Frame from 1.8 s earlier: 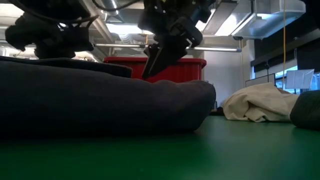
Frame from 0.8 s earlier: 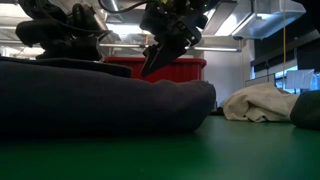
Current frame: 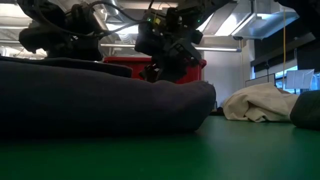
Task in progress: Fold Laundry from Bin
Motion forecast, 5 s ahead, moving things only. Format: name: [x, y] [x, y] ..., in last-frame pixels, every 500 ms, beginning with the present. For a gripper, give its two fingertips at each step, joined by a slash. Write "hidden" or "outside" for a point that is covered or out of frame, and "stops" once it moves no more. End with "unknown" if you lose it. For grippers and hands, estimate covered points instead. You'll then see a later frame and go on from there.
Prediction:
dark grey trousers: [98, 101] [98, 100] [99, 101] [94, 98] [89, 95] [95, 95] [91, 99] [78, 103] [78, 102] [79, 100] [81, 103]
left gripper: [70, 96]/[78, 94] [68, 98]/[72, 98] [61, 91]/[65, 91] [45, 87]/[49, 85] [31, 92]/[35, 90] [29, 96]/[33, 95] [30, 98]/[34, 97] [30, 97]/[35, 96] [24, 96]/[29, 94] [19, 93]/[24, 92] [33, 90]/[38, 89]
right gripper: [147, 96]/[153, 99] [155, 101]/[158, 102] [149, 82]/[152, 84] [143, 73]/[146, 75] [146, 66]/[149, 68] [147, 63]/[151, 64] [145, 58]/[148, 60] [138, 50]/[140, 52] [136, 57]/[140, 59] [144, 86]/[150, 88] [152, 107]/[156, 108]

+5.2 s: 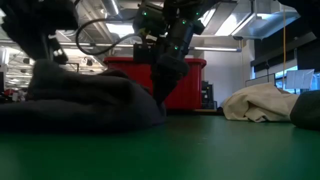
dark grey trousers: [83, 103] [84, 104] [85, 105] [88, 108] [86, 110] [84, 111] [84, 111] [84, 111] [84, 111] [84, 111] [90, 109]
left gripper: [50, 77]/[56, 75] [32, 88]/[38, 86] [15, 98]/[20, 96] [3, 109]/[7, 107] [17, 116]/[22, 114] [45, 84]/[51, 83] [64, 76]/[77, 77] [69, 99]/[89, 97] [72, 105]/[97, 97] [83, 109]/[100, 101] [95, 95]/[105, 90]
right gripper: [155, 105]/[158, 106] [150, 93]/[153, 95] [145, 82]/[148, 84] [151, 89]/[155, 91] [157, 99]/[161, 100] [149, 86]/[152, 87] [144, 70]/[147, 72] [149, 71]/[152, 73] [158, 51]/[160, 53] [169, 60]/[172, 62] [174, 66]/[176, 69]

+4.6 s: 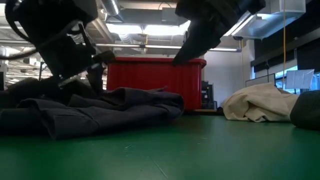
dark grey trousers: [84, 111] [92, 109] [99, 106] [92, 99] [89, 95] [85, 93] [71, 110] [69, 116] [70, 117] [72, 117] [75, 117]
left gripper: [86, 109]/[101, 102] [97, 91]/[106, 87] [108, 73]/[112, 71] [105, 49]/[110, 47] [97, 35]/[102, 33] [82, 24]/[87, 22] [26, 50]/[30, 48] [0, 85]/[0, 82] [0, 72]/[0, 68] [1, 68]/[9, 61] [4, 77]/[31, 63]
right gripper: [172, 63]/[175, 65] [174, 67]/[177, 69] [176, 71]/[178, 74] [168, 80]/[170, 83] [163, 98]/[166, 100] [164, 105]/[167, 107] [164, 86]/[168, 89] [143, 55]/[146, 58] [140, 53]/[142, 57] [133, 57]/[135, 61] [119, 67]/[122, 70]

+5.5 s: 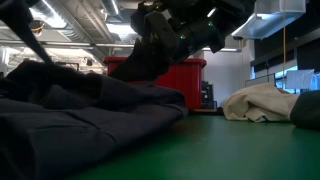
dark grey trousers: [78, 118] [80, 117] [82, 117] [82, 117] [82, 117] [82, 117] [85, 117] [89, 118] [93, 119] [96, 115] [102, 107]
left gripper: [7, 85]/[53, 65] [7, 89]/[54, 71] [7, 93]/[55, 78] [13, 91]/[71, 84] [6, 88]/[70, 75] [17, 98]/[81, 82] [36, 103]/[89, 88] [63, 104]/[100, 90] [91, 106]/[111, 92] [102, 91]/[112, 83] [108, 67]/[115, 64]
right gripper: [106, 78]/[109, 80] [110, 80]/[113, 83] [114, 83]/[117, 86] [115, 84]/[118, 87] [115, 84]/[118, 87] [115, 84]/[118, 87] [120, 87]/[123, 89] [127, 91]/[130, 94] [134, 95]/[138, 98] [140, 80]/[143, 82] [152, 62]/[155, 65]

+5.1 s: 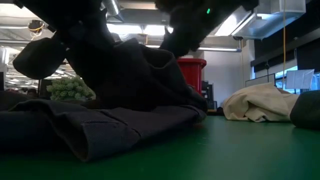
dark grey trousers: [103, 106] [101, 110] [100, 110] [103, 105] [110, 88] [110, 82] [111, 79] [101, 75] [88, 77] [84, 88] [87, 95]
left gripper: [109, 62]/[115, 60] [107, 76]/[114, 73] [104, 78]/[111, 75] [102, 59]/[108, 56] [103, 15]/[110, 12] outside outside outside outside [51, 54]/[64, 54] [61, 48]/[79, 48]
right gripper: [154, 58]/[158, 61] [139, 66]/[142, 68] [136, 66]/[139, 68] [144, 52]/[147, 55] [155, 24]/[158, 28] [173, 26]/[175, 30] [167, 62]/[170, 66] [158, 91]/[162, 94] [150, 97]/[153, 101] [146, 102]/[150, 106] [146, 94]/[149, 97]

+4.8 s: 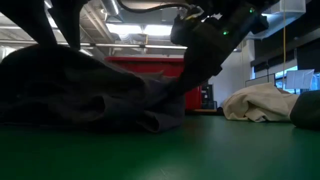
dark grey trousers: [86, 93] [88, 98] [90, 102] [90, 103] [98, 105] [101, 105] [104, 105] [104, 106] [104, 109] stops
left gripper: [56, 50]/[78, 51] [68, 46]/[81, 45] [79, 42]/[83, 39] [83, 92]/[88, 91] [107, 78]/[110, 76] [107, 80]/[110, 78] [101, 85]/[105, 83] [101, 75]/[104, 73] [81, 103]/[86, 101] [92, 74]/[95, 72] [96, 74]/[99, 72]
right gripper: [148, 105]/[151, 107] [143, 79]/[146, 82] [138, 53]/[141, 57] [155, 101]/[159, 103] [150, 87]/[154, 89] [158, 89]/[161, 92] [162, 86]/[165, 88] [151, 72]/[154, 75] [158, 101]/[162, 103] [148, 70]/[152, 73] [160, 88]/[163, 90]

